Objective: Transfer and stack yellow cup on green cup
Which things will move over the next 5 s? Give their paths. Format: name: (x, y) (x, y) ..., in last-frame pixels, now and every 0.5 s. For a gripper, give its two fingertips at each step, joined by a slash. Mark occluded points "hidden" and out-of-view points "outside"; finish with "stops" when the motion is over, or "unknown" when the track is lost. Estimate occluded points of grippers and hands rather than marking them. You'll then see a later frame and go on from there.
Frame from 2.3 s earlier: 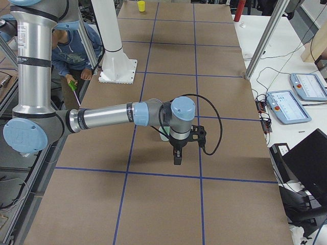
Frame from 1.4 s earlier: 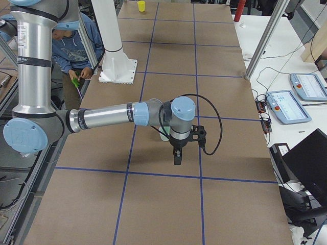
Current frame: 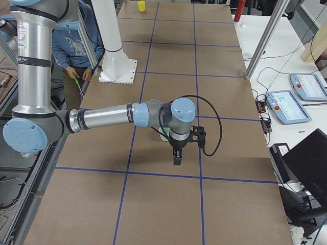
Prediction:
robot's left gripper: outside/(177, 1) outside/(178, 1) (176, 1)/(180, 5) (172, 6)/(178, 9) (164, 8)/(172, 11) (155, 6)/(164, 8) (149, 6)/(157, 6) (144, 8)/(151, 8) (141, 8)/(149, 8) (140, 8)/(148, 7) (138, 8)/(146, 8)
robot's right gripper: (176, 146)/(176, 163) (175, 145)/(175, 163) (175, 142)/(175, 159) (174, 143)/(175, 160) (171, 145)/(171, 163) (170, 145)/(171, 162) (170, 144)/(171, 161) (169, 144)/(170, 162) (168, 144)/(169, 162) (168, 144)/(168, 161) (165, 142)/(166, 160)

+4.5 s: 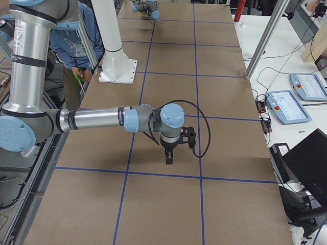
yellow cup: hidden hidden hidden hidden hidden hidden hidden hidden hidden (165, 10) (183, 18)
robot's left gripper: (140, 8)/(148, 7) (139, 8)/(146, 8) (137, 8)/(144, 8) (137, 8)/(144, 7) (137, 8)/(144, 7) (137, 7)/(142, 7) (136, 2)/(141, 3) (137, 0)/(143, 2) (147, 1)/(152, 4) (161, 8)/(166, 12) (181, 19)/(185, 24)
robot's right gripper: (168, 144)/(168, 161) (165, 142)/(166, 160) (165, 142)/(165, 159) (165, 142)/(165, 159) (164, 142)/(165, 159) (165, 141)/(165, 158) (165, 140)/(166, 157) (166, 139)/(167, 156) (166, 140)/(167, 157) (166, 140)/(166, 157) (172, 135)/(174, 152)

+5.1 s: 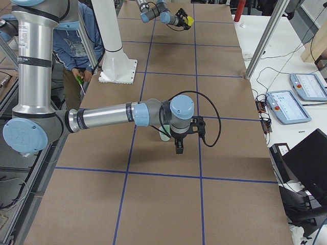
yellow cup: (189, 21) (192, 25) (195, 30) (192, 36) (187, 42) (183, 45) (180, 45) hidden hidden (180, 48) hidden
robot's left gripper: (185, 22)/(189, 27) (195, 30)/(197, 35) (196, 32)/(196, 36) (192, 38)/(191, 42) (188, 46)/(184, 49) (186, 49)/(180, 51) (183, 50)/(175, 52) (181, 50)/(174, 52) (182, 53)/(174, 55) (182, 52)/(174, 54) (179, 53)/(171, 54)
robot's right gripper: (176, 133)/(178, 150) (181, 131)/(182, 149) (181, 131)/(182, 148) (187, 124)/(187, 141) (193, 110)/(193, 126) (191, 94)/(192, 108) (186, 69)/(186, 82) (182, 56)/(181, 69) (177, 51)/(176, 63) (172, 49)/(171, 61) (171, 46)/(170, 58)

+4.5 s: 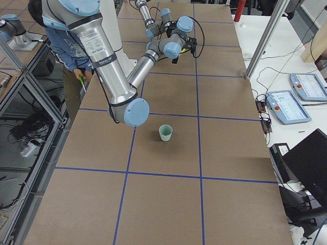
yellow cup: (180, 48) hidden hidden hidden hidden (168, 50) hidden hidden hidden hidden hidden
robot's left gripper: (182, 52)/(174, 54) (179, 53)/(171, 54) (177, 50)/(169, 52) (175, 50)/(167, 51) (173, 51)/(165, 52) (172, 51)/(164, 52) (172, 51)/(164, 52) (172, 51)/(164, 52) (172, 51)/(163, 52) (173, 49)/(161, 51) (172, 48)/(160, 49)
robot's right gripper: (172, 49)/(171, 61) (171, 47)/(170, 58) (172, 46)/(170, 57) (172, 44)/(171, 56) (172, 44)/(171, 55) (171, 45)/(169, 55) (168, 46)/(166, 55) (167, 50)/(166, 53) stops

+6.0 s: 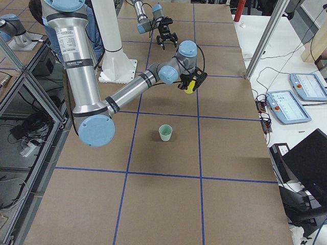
yellow cup: (190, 86) (183, 99) (176, 111) (169, 124) (168, 125) (167, 126) (166, 130) stops
robot's left gripper: (175, 47)/(164, 49) (176, 48)/(166, 50) (177, 48)/(166, 51) (177, 48)/(166, 51) (177, 48)/(166, 50) (177, 48)/(166, 50) (177, 47)/(167, 50) (178, 47)/(167, 50) (187, 44)/(178, 48) (199, 30)/(193, 37) (199, 13)/(196, 19)
robot's right gripper: (186, 90)/(186, 90) (180, 119)/(179, 119) (168, 126)/(168, 126) (165, 126)/(165, 127) (165, 128)/(164, 129) (165, 128)/(164, 129) (164, 128)/(164, 129) (166, 126)/(163, 132) (173, 122)/(169, 131) (178, 117)/(174, 130) (186, 113)/(182, 126)

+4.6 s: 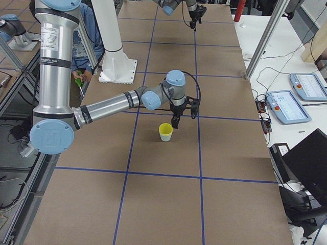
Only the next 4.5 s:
robot's left gripper: (200, 27)/(194, 34) (198, 10)/(196, 16) outside outside/(184, 0) outside/(183, 1) stops
robot's right gripper: (180, 116)/(176, 129) (187, 114)/(184, 128) (189, 122)/(188, 136) (189, 129)/(189, 144) (187, 136)/(187, 152) (183, 138)/(182, 154) (181, 141)/(181, 158) stops

